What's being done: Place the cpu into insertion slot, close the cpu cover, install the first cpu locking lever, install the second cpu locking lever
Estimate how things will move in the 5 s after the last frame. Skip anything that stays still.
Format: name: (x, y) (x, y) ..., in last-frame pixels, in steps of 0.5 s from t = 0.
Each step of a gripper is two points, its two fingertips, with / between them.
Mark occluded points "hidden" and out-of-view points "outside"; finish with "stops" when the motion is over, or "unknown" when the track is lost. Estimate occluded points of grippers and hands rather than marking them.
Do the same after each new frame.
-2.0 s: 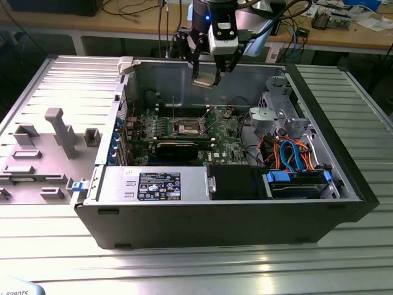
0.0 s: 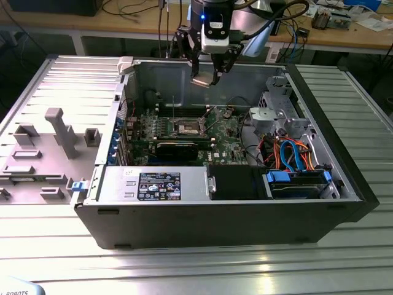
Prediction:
gripper: (214, 82)/(196, 76) (214, 84)/(197, 77) (213, 85)/(197, 77) (213, 85)/(197, 77) (213, 85)/(197, 77) (213, 86)/(197, 78) (212, 88)/(198, 79) (212, 88)/(198, 79) (212, 88)/(199, 79) stops

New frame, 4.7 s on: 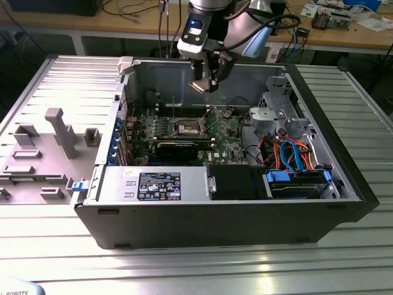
silver CPU chip: (203, 85) (203, 87) (203, 89) (203, 91) (203, 92) stops
gripper: (211, 90)/(199, 80) (211, 92)/(199, 82) (210, 94)/(200, 84) (209, 97)/(201, 85) (209, 98)/(201, 87) (208, 99)/(202, 87) stops

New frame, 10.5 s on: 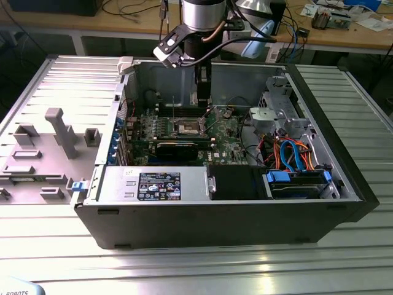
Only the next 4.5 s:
silver CPU chip: (201, 99) (201, 100) (200, 101) (200, 101) (200, 103) (197, 106) (193, 110) (190, 113) (189, 116) (189, 118)
gripper: (202, 106)/(201, 94) (202, 106)/(201, 94) (202, 106)/(201, 94) (202, 106)/(201, 94) (202, 109)/(200, 97) (198, 113)/(197, 101) (191, 116)/(190, 104) (191, 118)/(190, 106) (190, 123)/(190, 111) (190, 125)/(189, 113)

